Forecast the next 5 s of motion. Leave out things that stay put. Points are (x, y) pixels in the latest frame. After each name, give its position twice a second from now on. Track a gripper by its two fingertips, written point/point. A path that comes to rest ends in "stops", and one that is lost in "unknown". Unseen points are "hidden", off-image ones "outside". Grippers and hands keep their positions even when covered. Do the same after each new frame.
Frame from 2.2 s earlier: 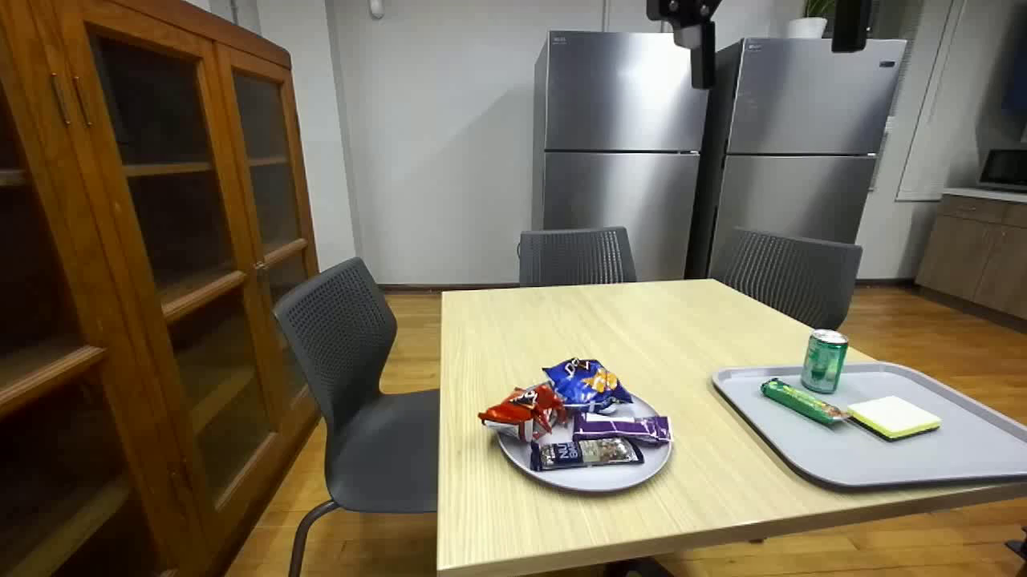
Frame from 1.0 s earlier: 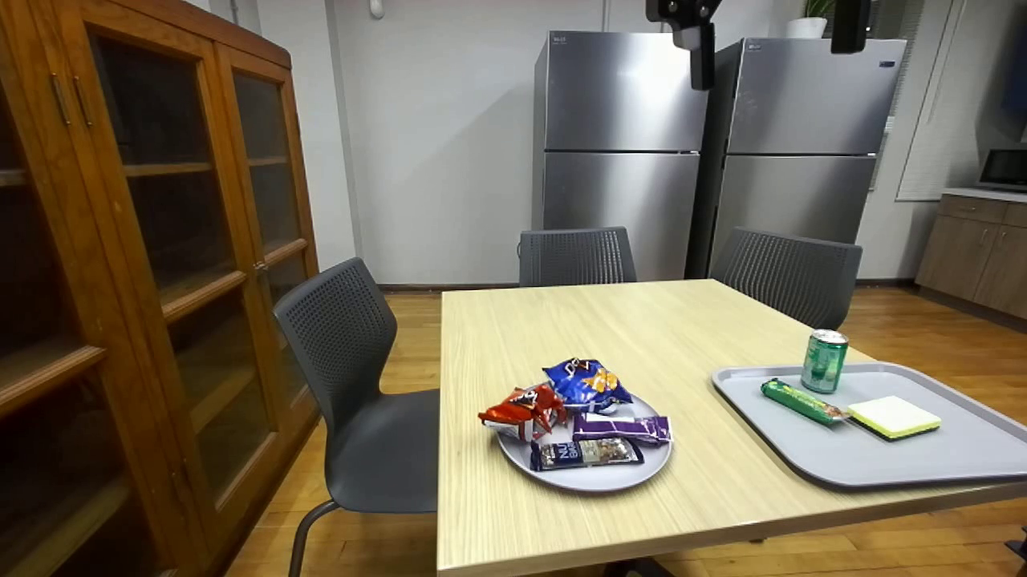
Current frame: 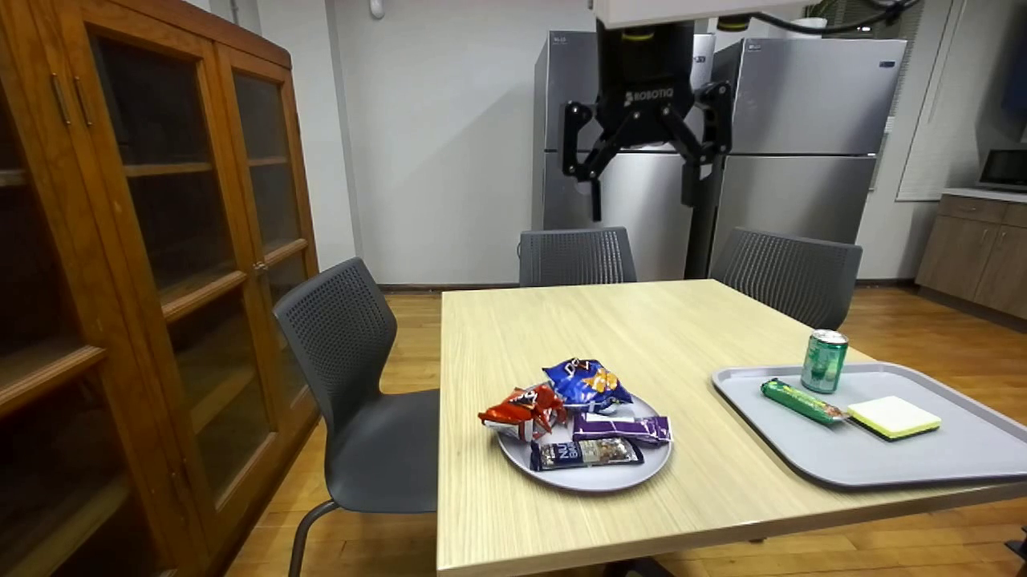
gripper: (682, 203)/(598, 218) (630, 247)/(551, 258) (587, 281)/(513, 286) (572, 288)/(500, 292) (572, 288)/(500, 292) (574, 289)/(502, 292) (570, 302)/(506, 303) (561, 324)/(500, 321) (559, 339)/(502, 333) (559, 342)/(503, 336) (568, 368)/(512, 362)

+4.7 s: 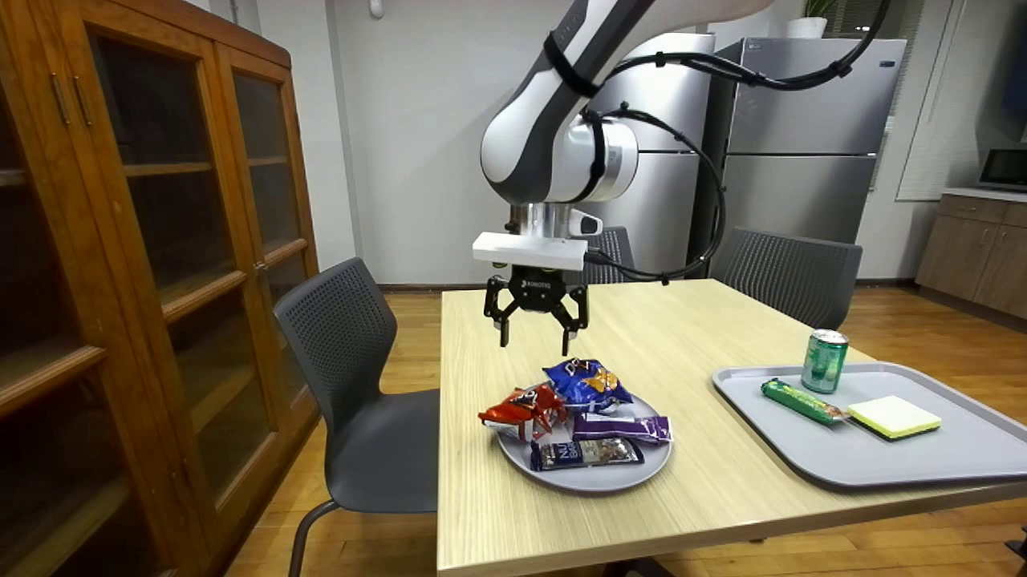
red chip bag: (525, 412) (525, 412) (525, 412) (525, 412) (525, 412) (525, 413) (521, 406) (512, 391) (503, 374) (492, 373) (482, 381)
gripper: (563, 352)/(506, 346) (569, 375)/(513, 368) (570, 386)/(513, 378) (570, 397)/(514, 388) (561, 401)/(513, 392) (540, 405)/(524, 402) (524, 397)/(524, 397) (513, 376)/(512, 376) (505, 361)/(504, 361) (493, 360)/(493, 360) (482, 370)/(481, 370)

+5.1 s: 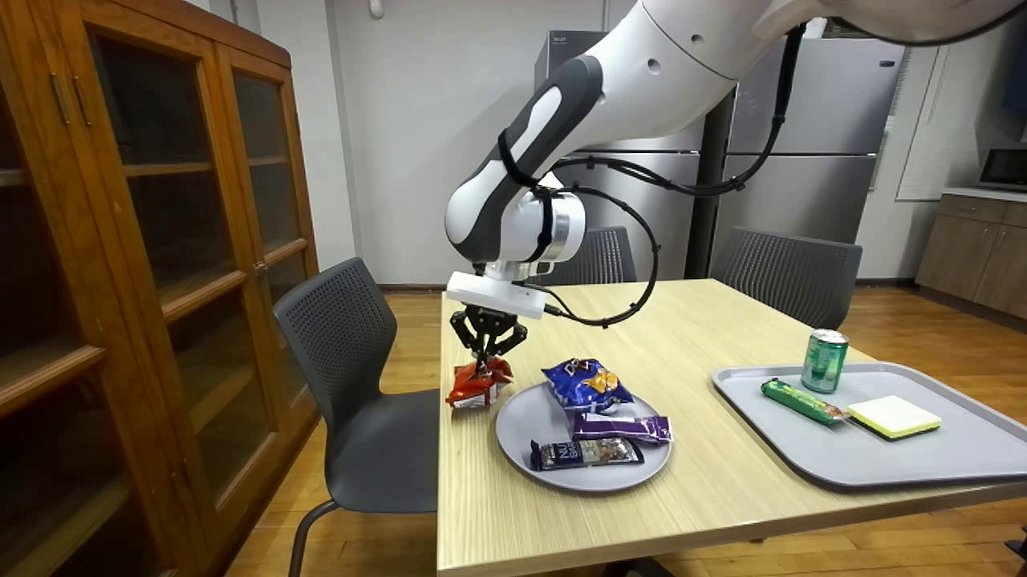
gripper: (481, 371)/(480, 371) (492, 374)/(463, 370) (513, 359)/(460, 354) (546, 336)/(496, 336) (584, 337)/(535, 340) (586, 338)/(537, 341) (587, 344)/(538, 348) (596, 354)/(548, 358) (604, 363)/(556, 368) (608, 359)/(561, 367) (610, 359)/(568, 370)

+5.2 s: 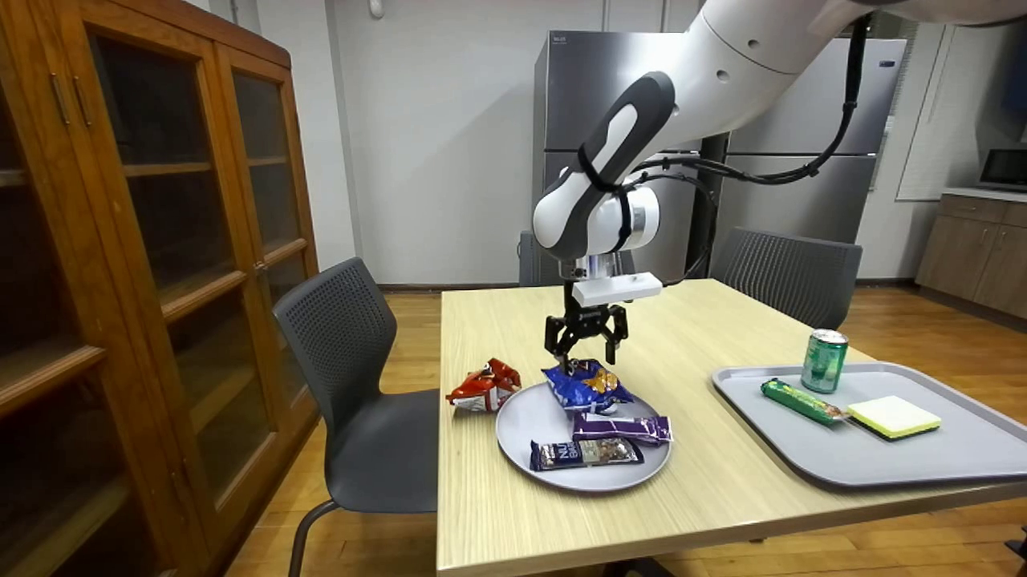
blue chip bag: (586, 386) (586, 386) (586, 386) (586, 386) (586, 386) (586, 386) (587, 386) (587, 374) (594, 354) (615, 339) (627, 340)
gripper: (608, 363)/(567, 375) (603, 358)/(564, 371) (604, 354)/(566, 368) (604, 355)/(566, 368) (604, 357)/(566, 370) (602, 364)/(570, 375) (591, 375)/(582, 379) (583, 373)/(583, 373) (589, 343)/(588, 343) (613, 329)/(613, 329) (623, 332)/(623, 332)

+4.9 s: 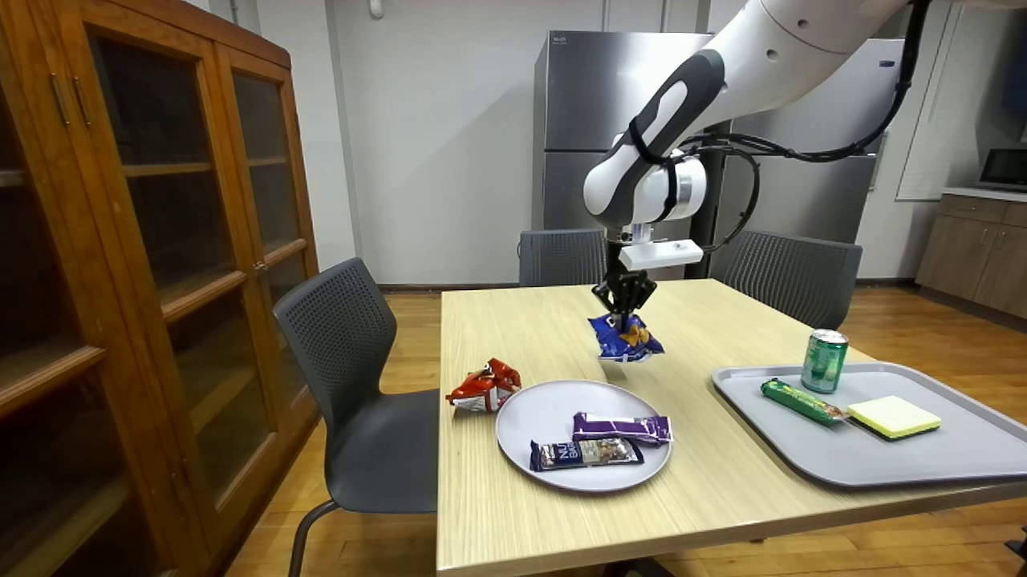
gripper: (621, 330)/(621, 330) (628, 338)/(626, 338) (632, 331)/(609, 337) (627, 317)/(589, 327) (635, 316)/(594, 326) (636, 317)/(595, 326) (637, 318)/(595, 328) (645, 325)/(597, 330) (634, 351)/(582, 346) (633, 373)/(580, 364) (638, 382)/(585, 372)

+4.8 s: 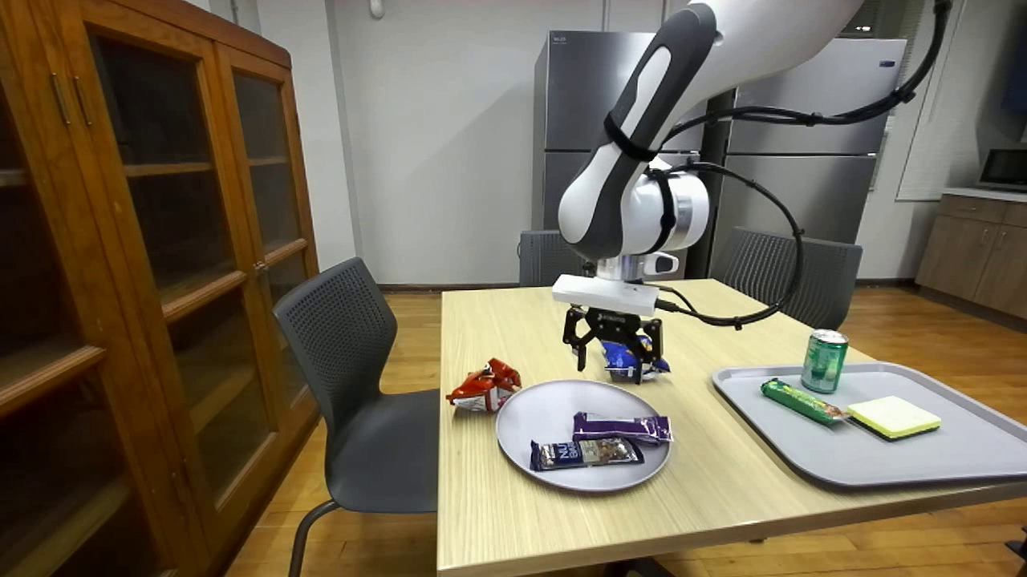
gripper: (637, 380)/(583, 370) (638, 382)/(585, 372) (638, 385)/(585, 374) (642, 401)/(588, 388) (643, 412)/(590, 395) (649, 420)/(598, 398) (656, 431)/(608, 406) (658, 440)/(610, 415) (658, 443)/(611, 417) (654, 444)/(612, 420) (638, 439)/(623, 430)

